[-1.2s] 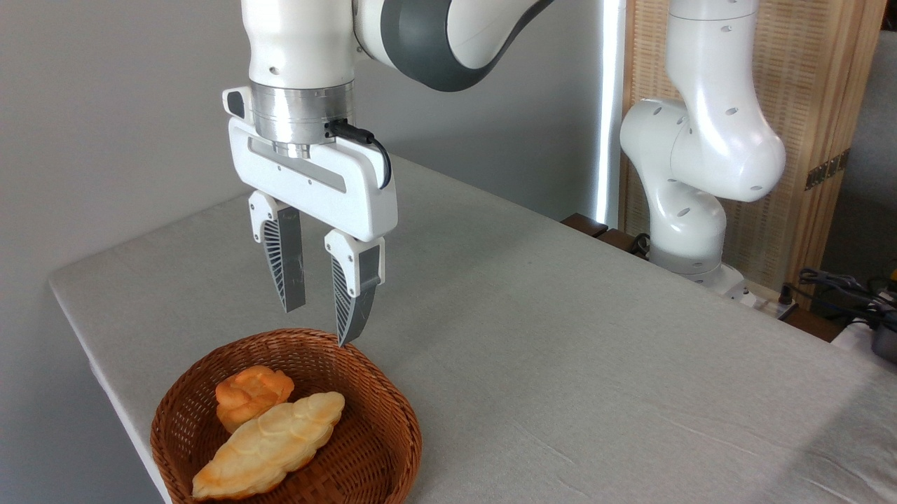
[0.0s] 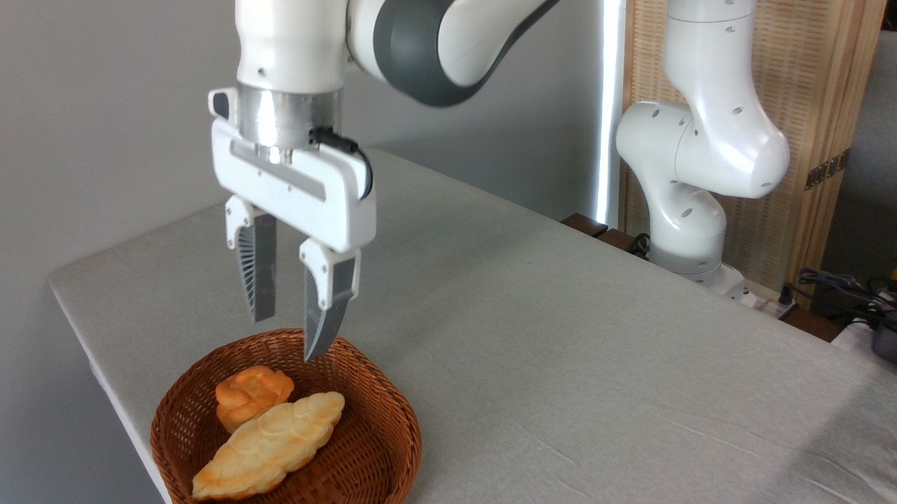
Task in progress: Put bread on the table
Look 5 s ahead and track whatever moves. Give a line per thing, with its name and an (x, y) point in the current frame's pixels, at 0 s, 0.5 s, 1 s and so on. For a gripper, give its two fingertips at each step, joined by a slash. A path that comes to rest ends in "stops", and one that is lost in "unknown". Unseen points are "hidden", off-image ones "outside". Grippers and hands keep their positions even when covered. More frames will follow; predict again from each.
long pale braided bread: (269, 447) (269, 447) (269, 447) (271, 448) (278, 448) (280, 448) (276, 441) (264, 423) (287, 349) (358, 314) (416, 289)
robot gripper: (262, 321)/(310, 360) (236, 382)/(285, 426) (210, 444)/(261, 491) (218, 450)/(266, 498) (241, 451)/(290, 494) (249, 444)/(296, 487) (248, 436)/(288, 474) (241, 417)/(271, 444) (266, 346)/(299, 371) (336, 312)/(368, 335) (390, 287)/(424, 309)

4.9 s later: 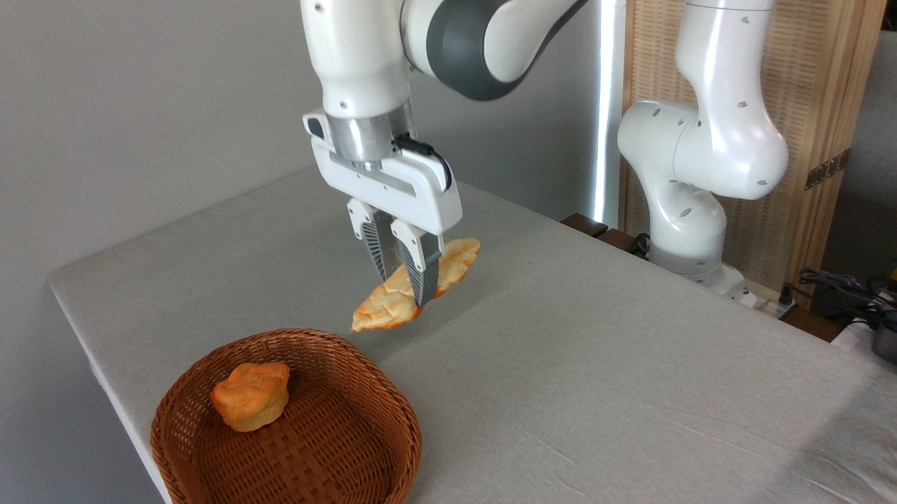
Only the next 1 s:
long pale braided bread: (415, 286) (420, 303) (425, 321)
robot gripper: (391, 286)/(423, 307) (387, 293)/(425, 318) (383, 301)/(426, 329)

